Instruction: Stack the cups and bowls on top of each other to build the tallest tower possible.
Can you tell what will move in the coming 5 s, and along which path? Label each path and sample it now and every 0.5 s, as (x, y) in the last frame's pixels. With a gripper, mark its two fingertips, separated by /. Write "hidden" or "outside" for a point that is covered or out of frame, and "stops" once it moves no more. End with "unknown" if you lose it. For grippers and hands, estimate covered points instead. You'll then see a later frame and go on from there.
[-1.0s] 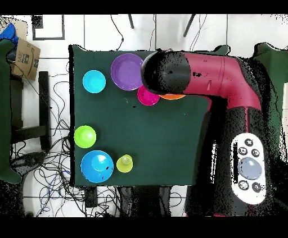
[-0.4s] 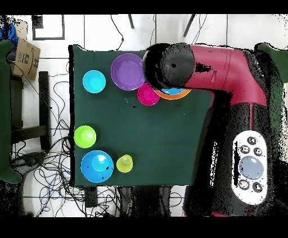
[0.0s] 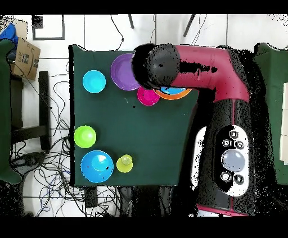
gripper: (166, 66)/(174, 75) (155, 75)/(162, 83) (151, 76)/(157, 84) (149, 72)/(154, 81) (142, 66)/(146, 75) (136, 64)/(139, 74) (137, 67)/(140, 77) (141, 71)/(144, 80) (139, 68)/(142, 77) (130, 66)/(133, 75) (126, 64)/(128, 73)

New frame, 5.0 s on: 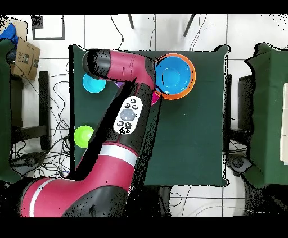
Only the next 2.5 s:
gripper: (126, 64)/(128, 73) (129, 61)/(132, 70) (132, 55)/(135, 64) (140, 59)/(143, 68) (150, 65)/(151, 75) (144, 68)/(145, 78)

